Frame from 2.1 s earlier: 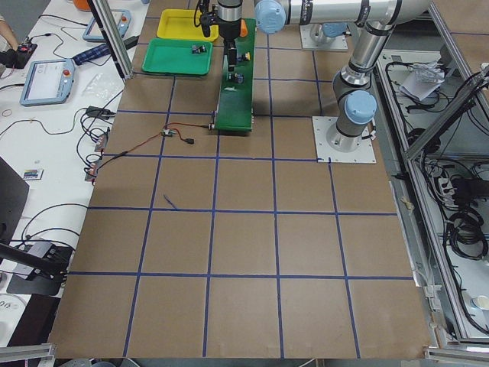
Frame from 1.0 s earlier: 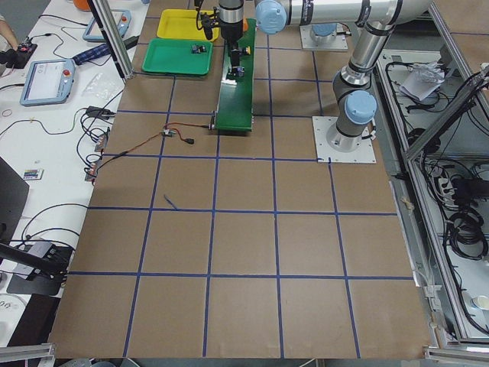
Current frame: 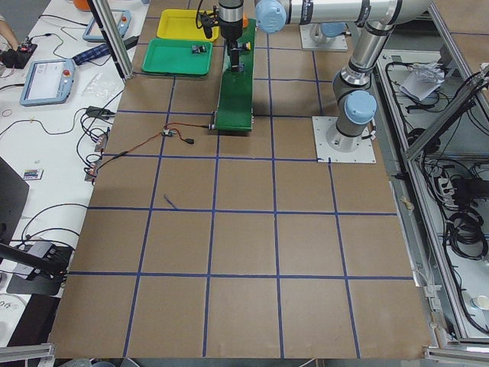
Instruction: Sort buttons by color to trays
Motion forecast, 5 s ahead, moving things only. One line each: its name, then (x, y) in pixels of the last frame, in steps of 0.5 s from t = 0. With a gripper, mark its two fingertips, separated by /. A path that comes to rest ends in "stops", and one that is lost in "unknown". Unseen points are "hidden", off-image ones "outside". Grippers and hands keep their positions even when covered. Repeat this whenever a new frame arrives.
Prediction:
dark push button with green cap: (237, 67) (238, 65) (238, 63) (238, 60) (238, 58) (238, 56) (238, 54) (238, 52) (239, 49) (239, 47) (239, 44)
robot's right gripper: (225, 10)/(227, 1) (233, 31)/(234, 21) (235, 39)/(236, 29) (238, 45)/(240, 35) (235, 38)/(236, 34) (217, 26)/(218, 21) (201, 17)/(202, 12) (198, 18)/(199, 13) (199, 17)/(202, 6) (219, 26)/(220, 15) (232, 38)/(233, 27)

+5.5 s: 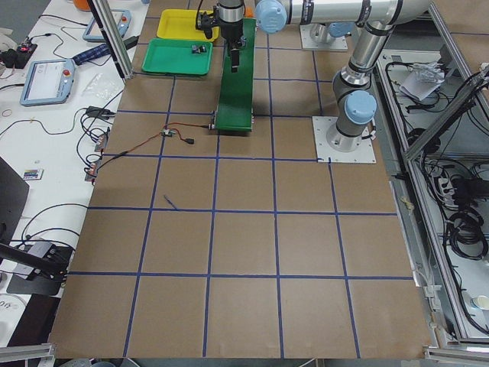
dark push button with green cap: (239, 42) (223, 40) (207, 37) (194, 37) (191, 47) (189, 57) (188, 62) stops
robot's right gripper: (240, 46)/(242, 35) (240, 43)/(240, 39) (218, 35)/(219, 30) (195, 44)/(196, 40) (192, 53)/(193, 48) (199, 41)/(201, 31) (218, 17)/(220, 7) (232, 1)/outside (236, 2)/outside outside outside

